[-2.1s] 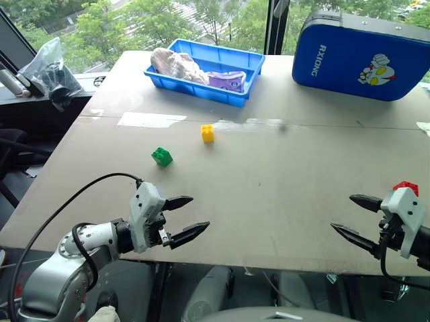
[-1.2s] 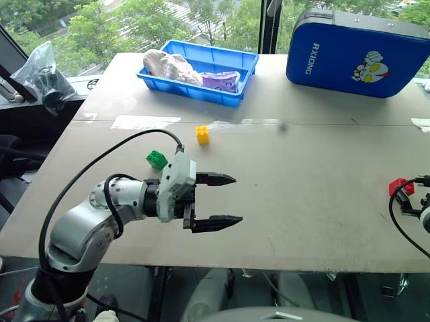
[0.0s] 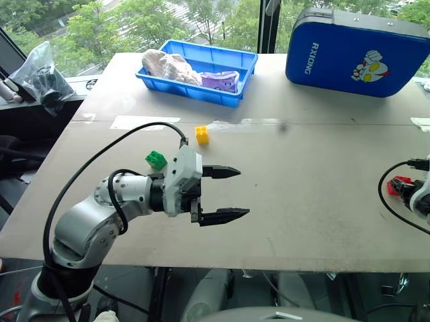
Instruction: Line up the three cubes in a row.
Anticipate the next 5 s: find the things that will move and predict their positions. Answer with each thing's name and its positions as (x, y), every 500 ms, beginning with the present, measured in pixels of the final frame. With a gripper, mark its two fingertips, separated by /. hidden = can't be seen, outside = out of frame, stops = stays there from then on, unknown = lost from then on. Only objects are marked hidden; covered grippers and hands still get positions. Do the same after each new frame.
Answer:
red toy brick: (399, 187) (320, 165) (286, 178) (287, 180) (289, 181) (291, 182) (287, 180) stops
left gripper: (241, 172)/(250, 211) (211, 184)/(224, 217) (193, 191)/(207, 223) (188, 184)/(204, 214) (179, 164)/(199, 185) (179, 130)/(202, 141) (183, 118)/(200, 135) (162, 124)/(178, 137) (144, 155)/(162, 166) (149, 155)/(161, 162) (155, 152)/(165, 160)
right gripper: (401, 180)/(391, 182) (321, 155)/(313, 168) (282, 167)/(282, 184) (282, 163)/(281, 184) (283, 148)/(281, 178) (312, 147)/(297, 180) (324, 154)/(302, 190) (320, 162)/(298, 202) (305, 164)/(288, 207) stops

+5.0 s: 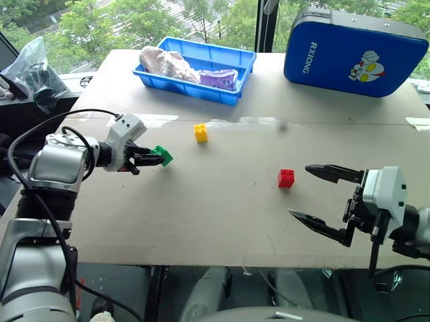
green toy brick: (161, 156) (220, 164) (233, 171) (238, 175) (236, 175) (235, 177) (235, 177) (235, 177) (235, 176) stops
left gripper: (155, 152)/(165, 160) (218, 156)/(222, 170) (231, 162)/(234, 177) (236, 165)/(238, 180) (235, 163)/(236, 182) (232, 158)/(232, 185) (227, 154)/(229, 180) (239, 163)/(239, 189) (239, 163)/(241, 186) (240, 164)/(242, 184) (241, 164)/(243, 181)
right gripper: (305, 168)/(288, 209) (315, 175)/(296, 214) (322, 182)/(304, 222) (324, 186)/(307, 225) (324, 185)/(307, 225) (322, 184)/(306, 224) (319, 182)/(303, 221) stops

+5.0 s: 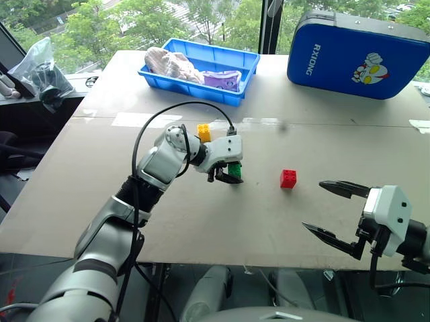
left gripper: (241, 164)/(243, 181) (239, 166)/(241, 182) (239, 166)/(241, 183) (224, 135)/(230, 153) (197, 117)/(207, 132) (201, 121)/(208, 138) (199, 121)/(206, 139) (196, 116)/(204, 133) (197, 112)/(206, 129) (201, 121)/(208, 137) (203, 125)/(210, 139)
right gripper: (318, 183)/(302, 222) (319, 183)/(302, 222) (319, 184)/(302, 223) (320, 184)/(302, 222) (319, 183)/(301, 222) (320, 184)/(301, 223) (321, 186)/(302, 225) (320, 181)/(300, 219) (319, 175)/(297, 212) (321, 169)/(296, 206) (322, 167)/(296, 203)

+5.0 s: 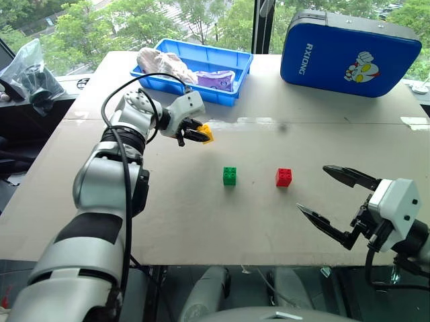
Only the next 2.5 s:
yellow toy brick: (205, 134) (199, 152) (191, 172) stops
left gripper: (203, 125)/(210, 139) (198, 142)/(202, 158) (193, 162)/(193, 179) (190, 165)/(190, 182) (192, 162)/(191, 182) (189, 156)/(188, 182)
right gripper: (322, 167)/(296, 203) (312, 170)/(291, 208) (306, 174)/(289, 213) (307, 174)/(289, 215) (308, 175)/(291, 215) (310, 176)/(292, 216)

